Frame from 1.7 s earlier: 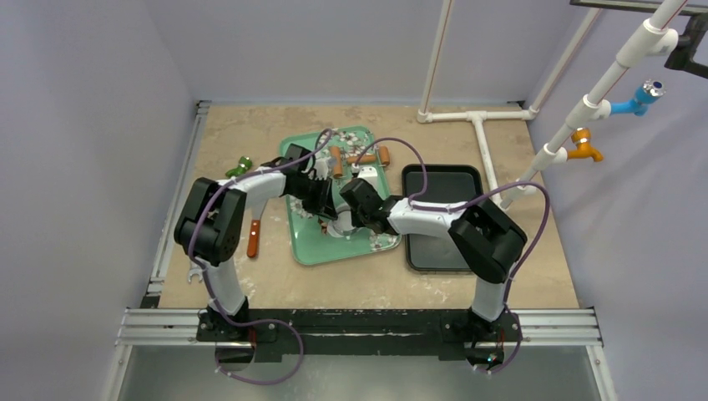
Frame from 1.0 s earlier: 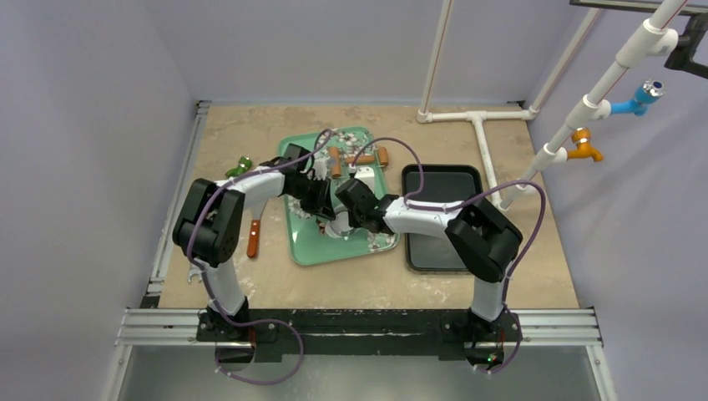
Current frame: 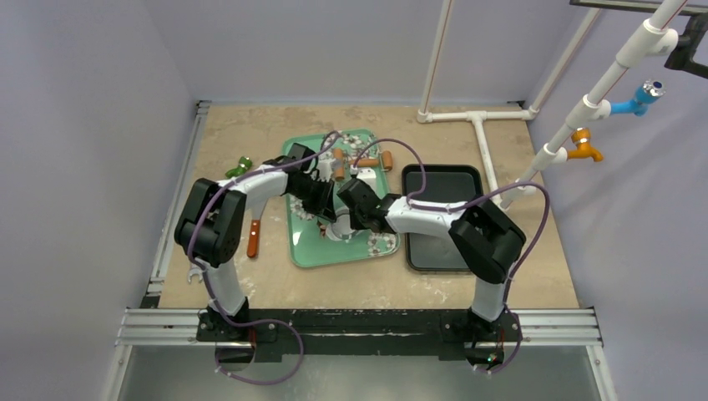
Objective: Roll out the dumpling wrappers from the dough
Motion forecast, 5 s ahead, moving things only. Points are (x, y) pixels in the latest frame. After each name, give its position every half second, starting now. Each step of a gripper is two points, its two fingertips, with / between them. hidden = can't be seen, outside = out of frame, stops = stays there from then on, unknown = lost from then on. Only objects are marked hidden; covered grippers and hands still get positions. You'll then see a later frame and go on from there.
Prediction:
left gripper: (330, 222)/(336, 218) (329, 220)/(335, 216) (328, 219)/(334, 214) (330, 214)/(337, 209) (321, 208)/(327, 204) (302, 198)/(311, 196) (291, 201)/(298, 198) (282, 197)/(290, 195) (277, 194)/(285, 192) (278, 189)/(285, 187) (278, 188)/(285, 186)
right gripper: (350, 227)/(355, 222) (349, 226)/(354, 220) (348, 224)/(353, 219) (348, 230)/(354, 224) (351, 222)/(357, 217) (353, 220)/(359, 216) (355, 223)/(361, 218) (355, 223)/(360, 218) (351, 222)/(358, 217) (338, 221)/(356, 212) (336, 221)/(355, 211)

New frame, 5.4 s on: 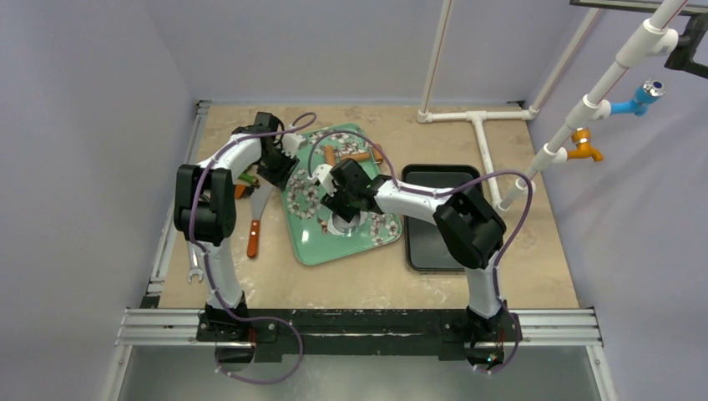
wooden dough roller: (353, 157) (353, 157) (353, 157) (353, 157) (353, 157) (354, 160) (356, 164) (359, 167) (361, 170) stops
metal ring cutter: (345, 218) (345, 218) (345, 218) (345, 218) (345, 218) (344, 222) (344, 226) (345, 228) (346, 231) stops
left gripper: (278, 188)/(285, 186) (278, 188)/(285, 186) (278, 188)/(285, 186) (278, 188)/(285, 186) (278, 188)/(285, 186) (278, 189)/(285, 187) (278, 190)/(285, 188) (278, 191)/(286, 189) (279, 192)/(287, 189) (281, 194)/(289, 191) (291, 193)/(299, 191)
right gripper: (343, 222)/(357, 213) (342, 215)/(355, 207) (343, 215)/(355, 207) (347, 214)/(355, 208) (350, 215)/(356, 209) (347, 219)/(354, 214) (347, 223)/(354, 218) (349, 226)/(356, 222) (350, 229)/(357, 224) (350, 231)/(357, 226) (351, 234)/(359, 229)

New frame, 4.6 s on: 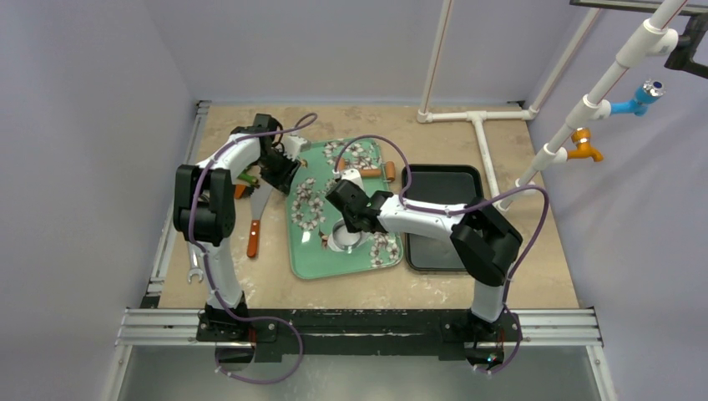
metal ring cutter: (347, 234) (347, 234) (347, 234) (347, 234) (347, 236) (344, 239) (341, 240) (343, 236) (326, 213) (309, 189) (305, 188)
left gripper: (282, 195)/(290, 192) (294, 193)/(303, 191) (321, 218)/(340, 209) (337, 231)/(357, 221) (338, 231)/(352, 225) (336, 229)/(344, 226) (334, 230)/(341, 228) (335, 225)/(342, 223) (317, 203)/(323, 202) (297, 180)/(304, 180) (289, 197)/(308, 170)
right gripper: (350, 231)/(357, 227) (352, 235)/(360, 230) (384, 232)/(388, 205) (402, 232)/(404, 198) (405, 234)/(407, 201) (405, 235)/(407, 202) (399, 235)/(401, 199) (391, 237)/(391, 200) stops

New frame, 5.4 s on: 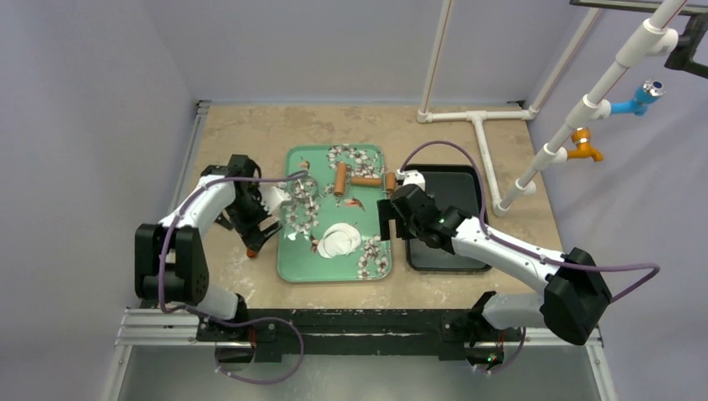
wooden-handled metal scraper: (257, 219) (257, 219) (253, 227) (252, 225) (257, 222) (276, 215) (288, 216) (292, 217) (292, 217) (293, 218) (318, 208)
left gripper: (253, 250)/(280, 226) (245, 260)/(273, 218) (243, 259)/(274, 229) (256, 244)/(267, 236) (265, 237)/(273, 228) (284, 217)/(287, 208) (298, 216)/(301, 207) (302, 217)/(304, 208) (302, 217)/(304, 208) (302, 217)/(304, 207) (289, 226)/(300, 214)
right gripper: (384, 239)/(382, 202) (382, 243)/(378, 205) (379, 244)/(375, 206) (379, 245)/(375, 207) (378, 240)/(375, 202) (332, 223)/(336, 190) (325, 215)/(326, 191) (320, 213)/(321, 198) (320, 211)/(320, 202) (322, 210)/(322, 203) (339, 206)/(339, 197)

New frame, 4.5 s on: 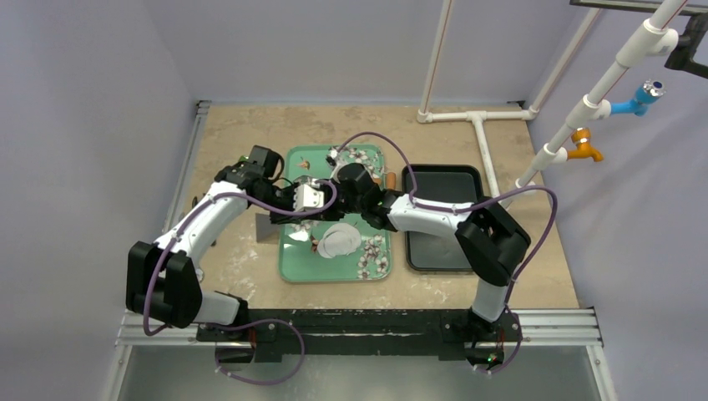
wooden-handled metal scraper: (293, 218) (318, 208) (343, 197) (365, 207) (384, 222) (386, 219) (381, 221) (377, 224) (372, 237) (370, 235) (373, 221)
left gripper: (302, 217)/(304, 207) (289, 226)/(300, 214) (277, 236)/(296, 221) (280, 243)/(302, 226) (288, 248)/(310, 229) (288, 247)/(311, 228) (287, 247)/(310, 228) (287, 247)/(310, 228) (287, 248)/(310, 229) stops
right gripper: (322, 210)/(322, 203) (339, 206)/(339, 197) (357, 201)/(357, 192) (373, 211)/(372, 203) (387, 226)/(385, 218) (390, 222)/(389, 214) (388, 224)/(386, 216) (385, 226)/(383, 218) (382, 233)/(377, 227) (376, 229)/(369, 225) (381, 214)/(374, 211)

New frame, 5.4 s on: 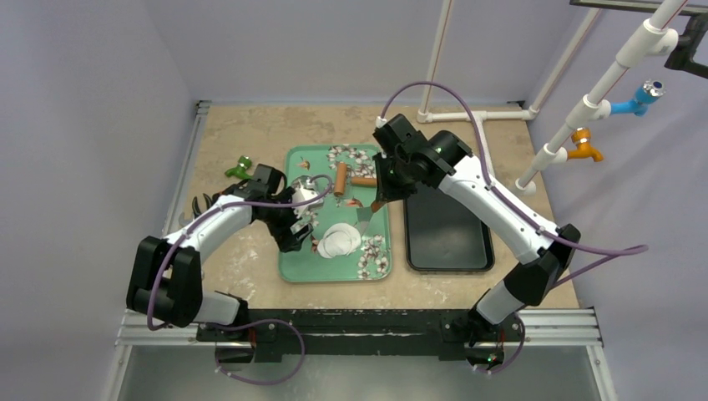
wooden-handled metal scraper: (375, 207) (375, 186) (364, 193) (363, 199) (359, 219) (356, 231) hidden hidden hidden hidden hidden
left gripper: (291, 250)/(311, 228) (283, 245)/(303, 224) (277, 238)/(298, 216) stops
right gripper: (384, 202)/(377, 198) (383, 187)/(376, 181) (368, 199)/(365, 190) (366, 205)/(364, 196) (361, 224)/(358, 216) (356, 240)/(352, 232) (352, 247)/(347, 240) (349, 250)/(344, 243) (346, 250)/(341, 243) (342, 251)/(338, 243) (338, 253)/(333, 245)

